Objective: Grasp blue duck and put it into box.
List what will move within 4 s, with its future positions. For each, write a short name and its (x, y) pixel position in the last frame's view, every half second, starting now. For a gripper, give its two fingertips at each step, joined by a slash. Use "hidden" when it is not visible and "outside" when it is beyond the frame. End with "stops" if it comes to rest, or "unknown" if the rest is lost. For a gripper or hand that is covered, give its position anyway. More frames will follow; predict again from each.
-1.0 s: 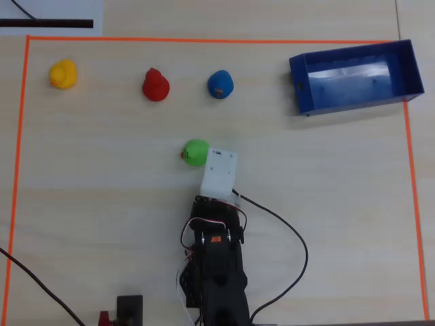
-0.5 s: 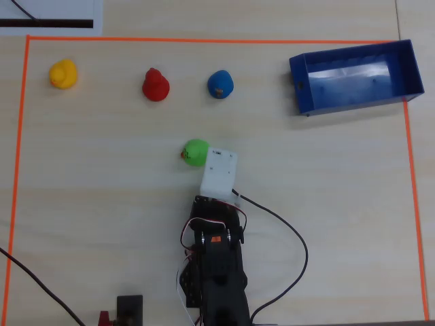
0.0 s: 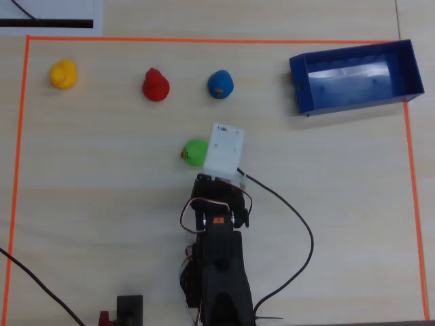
blue rubber duck: (220, 84) (220, 84) (220, 84) (220, 84) hidden hidden hidden hidden (342, 73)
gripper: (214, 178)/(212, 178) (237, 93)/(201, 79) (239, 91)/(209, 77) (233, 94)/(206, 81) (257, 75)/(251, 70) (372, 55)/(365, 50) (359, 68)/(338, 46) (220, 121)/(220, 121) (208, 187)/(208, 187)

